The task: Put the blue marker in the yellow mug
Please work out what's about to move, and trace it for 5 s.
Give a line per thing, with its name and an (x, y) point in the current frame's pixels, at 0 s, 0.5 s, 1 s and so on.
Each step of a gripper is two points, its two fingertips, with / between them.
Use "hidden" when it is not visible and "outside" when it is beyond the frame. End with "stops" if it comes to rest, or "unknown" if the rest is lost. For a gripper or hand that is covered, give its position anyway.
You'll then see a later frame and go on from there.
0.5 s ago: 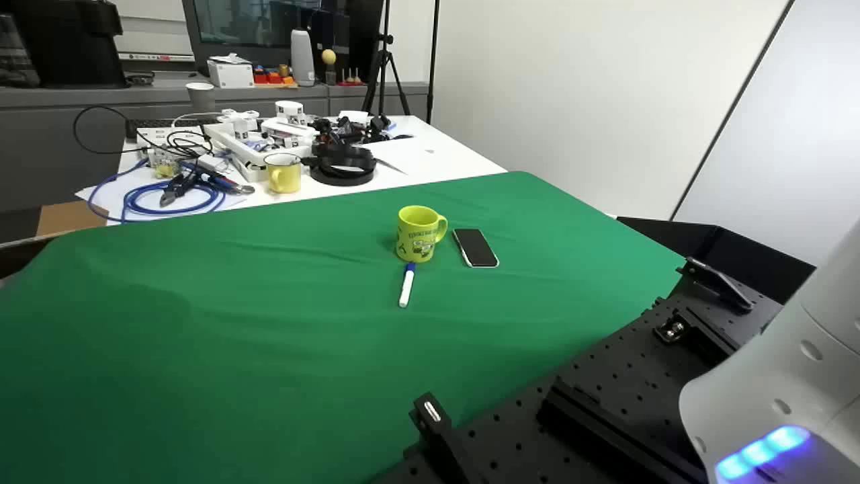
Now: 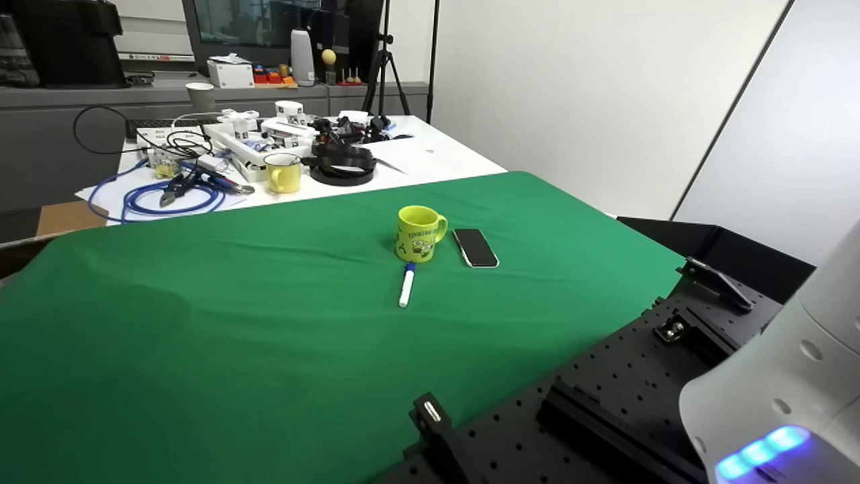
gripper: outside outside (460, 31)/(398, 23) (433, 60)/(373, 54) (433, 65)/(374, 58) (430, 141)/(378, 129) (435, 214)/(384, 205) (434, 215)/(384, 206) (442, 266)/(395, 257) (437, 298)/(391, 288) (423, 290)/(379, 277)

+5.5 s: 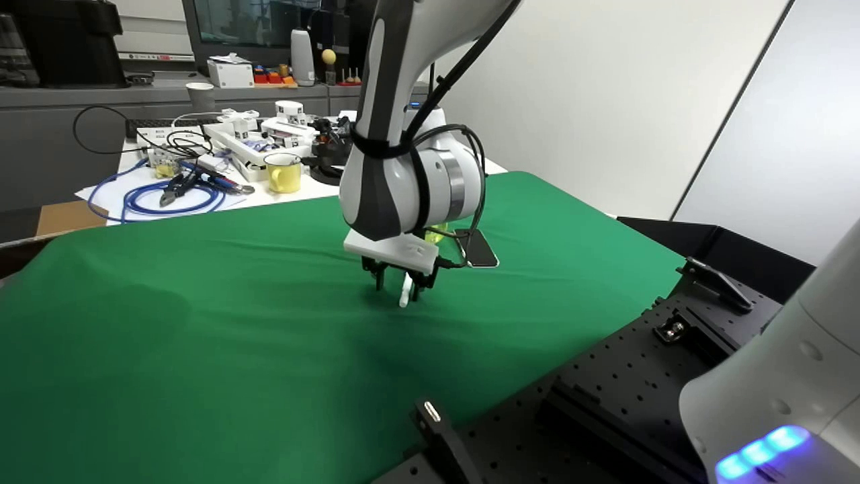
white marker with blue cap: (407, 285) (398, 282) (399, 282) (400, 281) (400, 262) (400, 238) (416, 203) (414, 191) (406, 206) (401, 211) (410, 220)
gripper: (414, 294)/(380, 285) (403, 289)/(391, 285) (406, 288)/(392, 284) (404, 285)/(397, 283) (398, 272)/(390, 270) (402, 243)/(394, 242) (423, 197)/(415, 195) (412, 191)/(405, 188) (403, 205)/(397, 202) (399, 214)/(392, 209) (390, 201)/(366, 186)

